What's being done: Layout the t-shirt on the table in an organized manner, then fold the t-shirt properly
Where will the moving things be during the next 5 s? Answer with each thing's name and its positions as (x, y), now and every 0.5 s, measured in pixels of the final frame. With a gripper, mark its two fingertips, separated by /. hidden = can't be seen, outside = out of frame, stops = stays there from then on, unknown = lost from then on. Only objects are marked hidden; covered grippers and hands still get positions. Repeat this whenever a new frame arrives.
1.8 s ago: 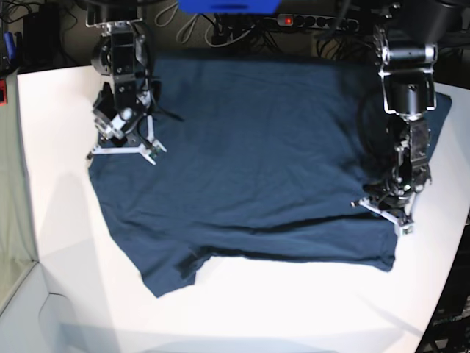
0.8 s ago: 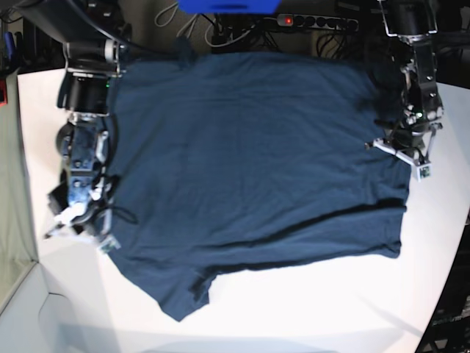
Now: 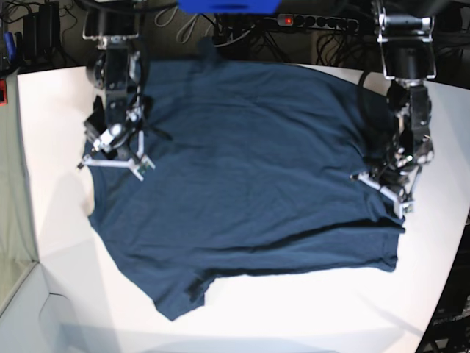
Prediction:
robot's left gripper: (378, 186)/(378, 186) (414, 164)/(414, 164) (402, 126)/(402, 126) (406, 93)/(394, 96) (422, 123)/(411, 126) (413, 94)/(401, 96) (426, 105)/(415, 108) (428, 115)/(415, 116) (449, 90)/(431, 92) (454, 83)/(440, 83) (454, 82)/(423, 86)
robot's right gripper: (116, 141)/(115, 142) (110, 171)/(109, 172) (95, 160)/(94, 161) (110, 120)/(109, 120) (109, 120)/(108, 120) (114, 112)/(114, 112) (106, 119)/(106, 119) (83, 136)/(82, 137) (109, 84)/(102, 89) (110, 80)/(93, 90) (109, 78)/(91, 89)

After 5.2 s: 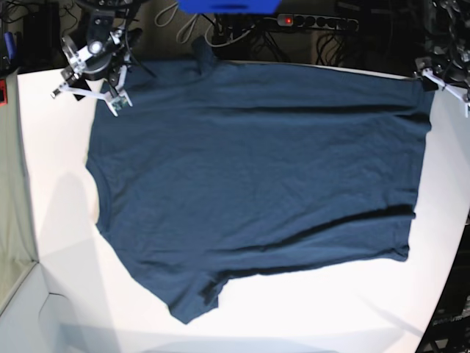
dark blue t-shirt: (248, 171) (248, 171) (248, 172) (248, 172) (248, 172) (248, 172) (246, 179) (245, 190) stops
robot's left gripper: (451, 82)/(424, 86) (432, 97)/(406, 101) (415, 106)/(411, 106) (414, 106)/(413, 106) (414, 106)/(413, 106) (414, 106)/(413, 106) (425, 112)/(424, 112) (438, 145)/(436, 145) (436, 138)/(435, 138) (432, 139)/(431, 139) (425, 141)/(424, 141)
robot's right gripper: (109, 78)/(91, 89) (110, 77)/(91, 89) (115, 65)/(97, 77) (128, 70)/(109, 82) (130, 66)/(112, 79) (134, 73)/(131, 75) (123, 90)/(122, 90) (89, 131)/(87, 132) (90, 155)/(89, 155) (123, 131)/(122, 132) (143, 111)/(119, 125)

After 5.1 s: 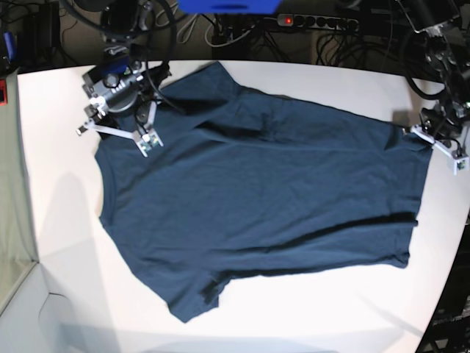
dark blue t-shirt: (248, 188) (248, 188) (248, 188) (248, 190) (249, 199) (248, 206) (248, 208) stops
robot's left gripper: (425, 140)/(424, 141) (425, 140)/(424, 141) (425, 140)/(424, 140) (425, 140)/(424, 140) (431, 153)/(430, 153) (438, 160)/(437, 160) (433, 170)/(432, 170) (431, 183)/(430, 184) (427, 180)/(426, 181) (440, 179)/(418, 191) (444, 154)/(419, 167)
robot's right gripper: (143, 111)/(119, 125) (160, 102)/(137, 117) (160, 108)/(143, 120) (157, 115)/(156, 115) (136, 154)/(135, 154) (103, 159)/(102, 159) (113, 174)/(112, 174) (122, 183)/(122, 183) (132, 193)/(131, 194) (138, 180)/(120, 191) (124, 147)/(105, 157)

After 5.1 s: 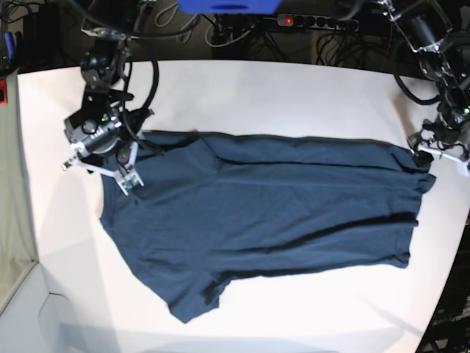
dark blue t-shirt: (248, 210) (248, 210) (248, 210) (248, 210) (248, 214) (248, 226) (250, 218) (253, 193) (253, 180) (254, 173) (256, 169)
robot's left gripper: (442, 150)/(417, 164) (428, 164)/(402, 175) (417, 168)/(415, 169) (414, 163)/(413, 163) (423, 183)/(422, 183) (429, 217)/(428, 217) (444, 192)/(443, 193) (428, 134)/(427, 134) (435, 127)/(434, 127) stops
robot's right gripper: (125, 145)/(106, 156) (125, 139)/(107, 150) (114, 136)/(95, 145) (130, 131)/(113, 141) (97, 154)/(96, 155) (87, 220)/(86, 222) (103, 170)/(102, 171) (117, 120)/(116, 121) (110, 107)/(109, 109) (92, 99)/(83, 104) (94, 91)/(67, 105)

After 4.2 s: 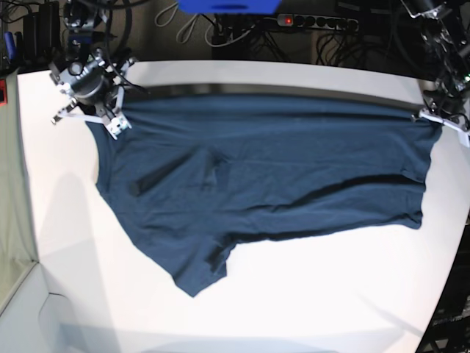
dark blue t-shirt: (253, 175) (255, 171) (257, 167) stops
robot's left gripper: (435, 125)/(434, 126) (436, 124)/(435, 124) (438, 120)/(430, 124) (449, 110)/(428, 119) (468, 192)/(447, 206) (432, 213)/(410, 222) (423, 210)/(402, 218) (415, 213)/(414, 213) (411, 216)/(410, 216) (411, 214)/(411, 214) (409, 218)/(408, 218)
robot's right gripper: (105, 107)/(103, 108) (97, 93)/(70, 107) (96, 93)/(69, 107) (93, 124)/(65, 137) (123, 193)/(97, 209) (127, 201)/(101, 216) (125, 215)/(99, 230) (163, 230)/(140, 244) (170, 236)/(147, 247) (167, 224)/(145, 233) (159, 228)/(158, 229)

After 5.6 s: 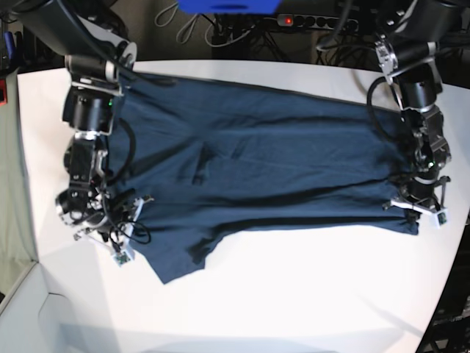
dark blue t-shirt: (251, 160) (248, 152) (247, 143) (244, 135) (244, 134) (241, 129) (240, 126) (239, 125) stops
robot's left gripper: (411, 221)/(410, 222) (414, 217)/(413, 218) (409, 195)/(408, 196) (413, 181)/(412, 182) (417, 186)/(416, 187) (416, 164)/(415, 165) (408, 147)/(407, 147) (407, 148)/(406, 148) (408, 148)/(407, 148) (408, 148)/(407, 148) (395, 141)/(393, 141)
robot's right gripper: (131, 230)/(129, 231) (118, 212)/(116, 213) (120, 179)/(118, 180) (120, 155)/(118, 156) (121, 151)/(119, 152) (121, 153)/(119, 154) (121, 152)/(119, 153) (118, 162)/(116, 163) (113, 151)/(111, 152) (127, 133)/(125, 135) (125, 137)/(124, 138)

